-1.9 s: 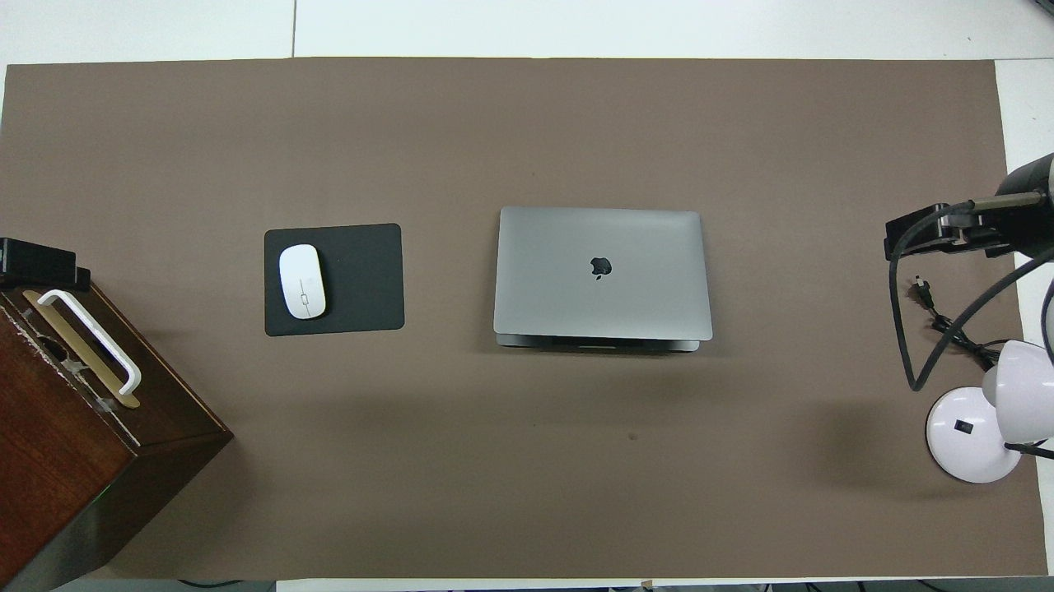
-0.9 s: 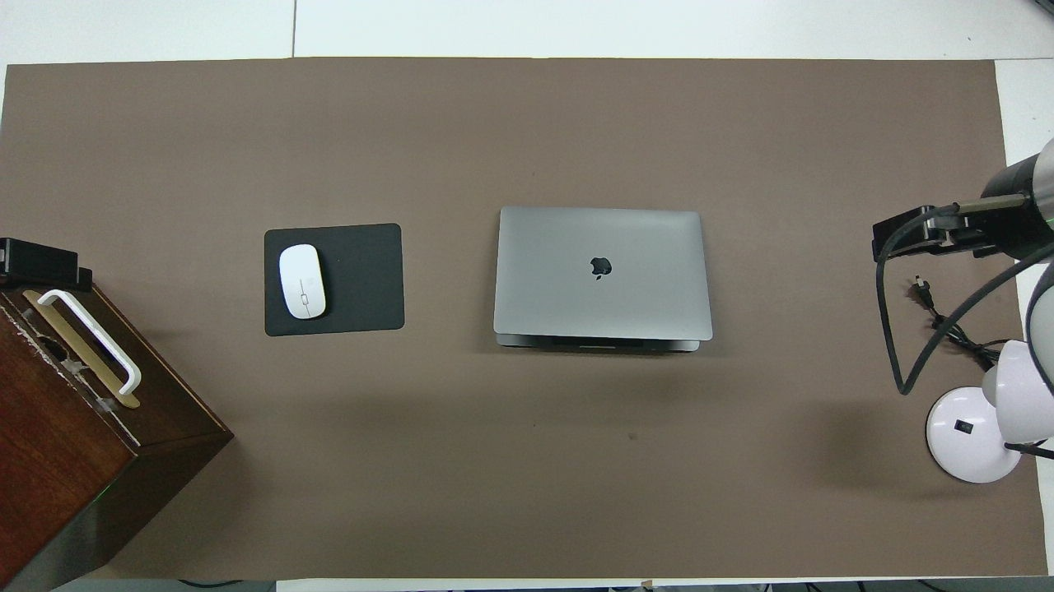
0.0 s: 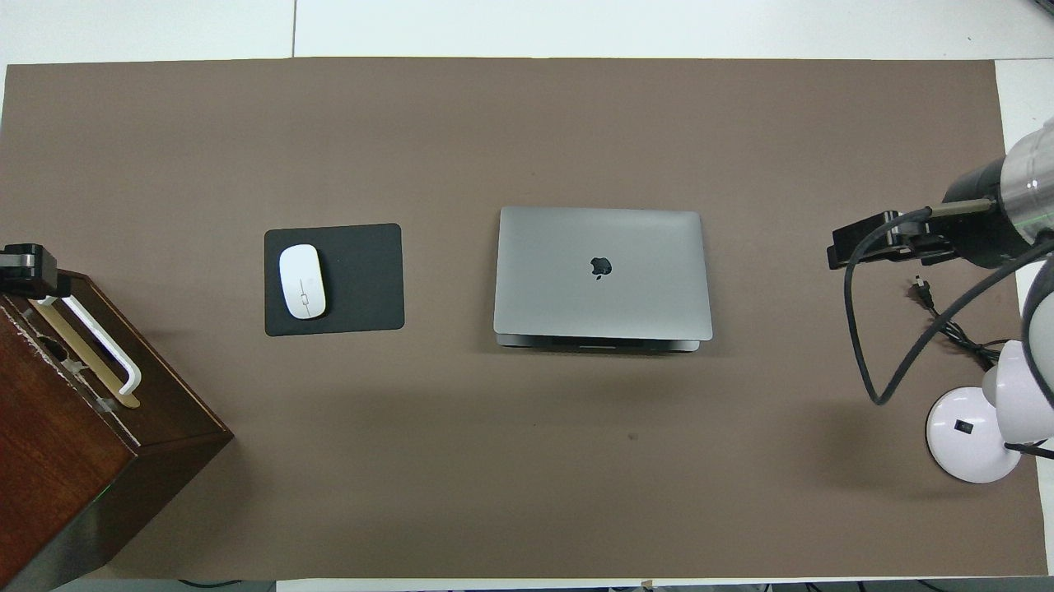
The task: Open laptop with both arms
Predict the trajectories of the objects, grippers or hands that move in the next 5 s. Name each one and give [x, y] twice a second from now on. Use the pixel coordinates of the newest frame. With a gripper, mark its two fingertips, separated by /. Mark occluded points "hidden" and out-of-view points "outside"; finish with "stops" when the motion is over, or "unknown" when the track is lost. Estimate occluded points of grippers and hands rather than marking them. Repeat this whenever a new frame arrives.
robot's left gripper: [64, 285]/[36, 287] [54, 261]/[53, 261] [108, 245]/[107, 245] [205, 257]/[204, 257] [307, 308]/[307, 308] [379, 345]/[378, 345] [433, 370]/[432, 369] [472, 369]/[472, 369] [486, 366]/[485, 366] [497, 342]/[497, 341] [501, 327]/[501, 326]
robot's right gripper: [922, 254]/[836, 257] [829, 261]/[749, 273] [785, 294]/[707, 317] [748, 314]/[676, 344] [720, 330]/[657, 364] [690, 334]/[635, 372] [680, 336]/[628, 375] [663, 337]/[614, 374] [663, 334]/[614, 372] [663, 337]/[615, 374] [666, 329]/[617, 365]

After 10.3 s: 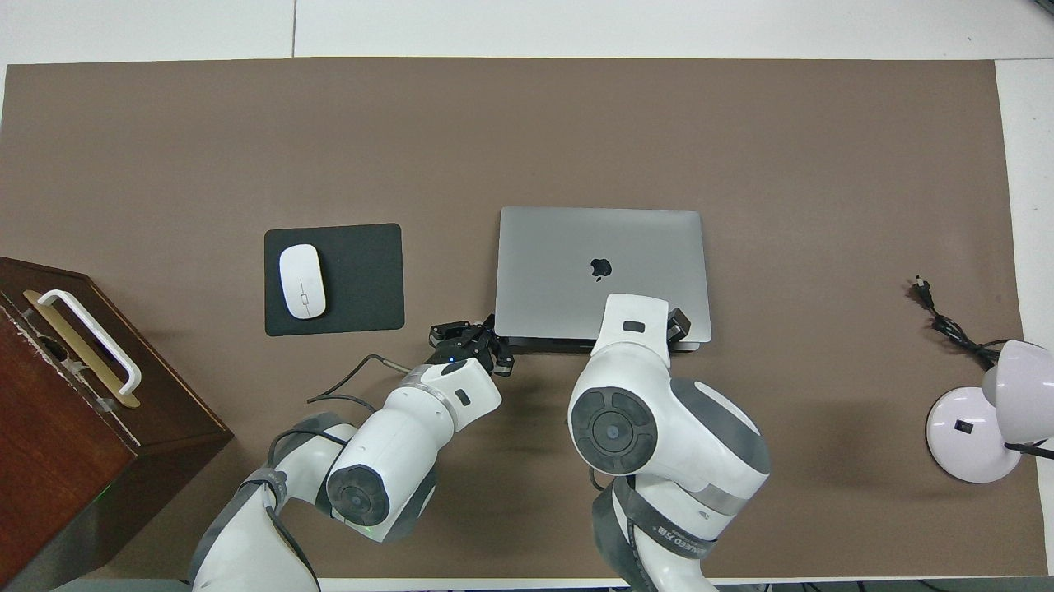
silver laptop: [603, 280] [603, 280] [603, 280] [603, 280] [603, 279] [604, 278] [604, 278] [604, 277] [605, 267] [606, 251] [606, 250]
robot's right gripper: [663, 323]/[613, 359] [662, 323]/[613, 359] [660, 324]/[613, 361] [656, 312]/[608, 350] [652, 300]/[604, 338] [650, 277]/[601, 318] [657, 248]/[606, 290] [687, 197]/[632, 240] [704, 153]/[647, 198] [729, 123]/[671, 169] [732, 117]/[674, 163]

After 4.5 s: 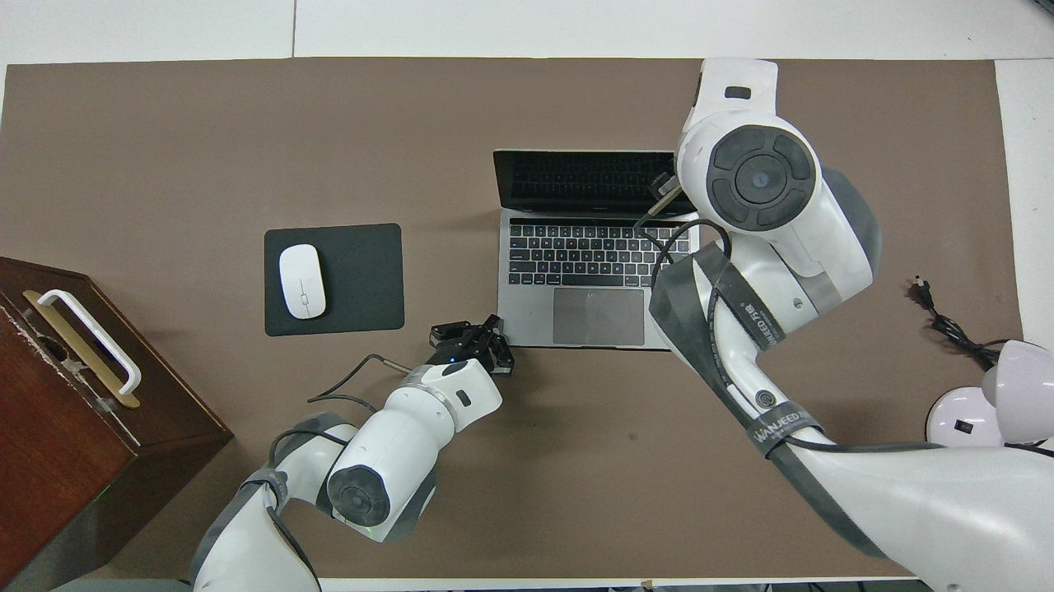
robot's left gripper: [496, 319]/[495, 318] [496, 319]/[495, 318] [496, 319]/[495, 318] [496, 319]/[495, 318] [496, 318]/[495, 318] [506, 312]/[506, 311] [471, 316]/[470, 316] [351, 302]/[351, 301] [297, 305]/[246, 300] [180, 290]/[104, 293] [128, 285]/[49, 294]
robot's right gripper: [730, 123]/[672, 169] [732, 118]/[673, 163] [730, 120]/[670, 168] [766, 161]/[693, 206] [828, 213]/[746, 247] [924, 280]/[829, 293] [956, 312]/[856, 322] [974, 298]/[875, 302] [963, 297]/[865, 302] [954, 294]/[860, 296] [972, 293]/[878, 290]

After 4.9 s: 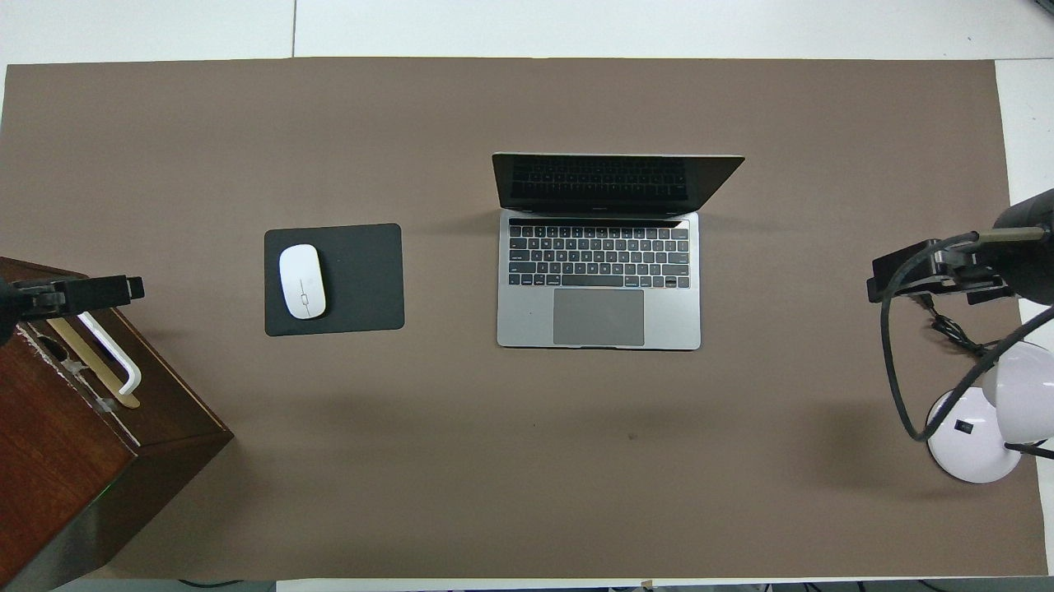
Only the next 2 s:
robot's left gripper: [133, 285]/[55, 294] [79, 296]/outside [106, 290]/[17, 296] [117, 300]/[30, 305] [114, 308]/[26, 313]
robot's right gripper: [969, 293]/[875, 291] [1004, 292]/[910, 282] [1032, 293]/[939, 278] stops

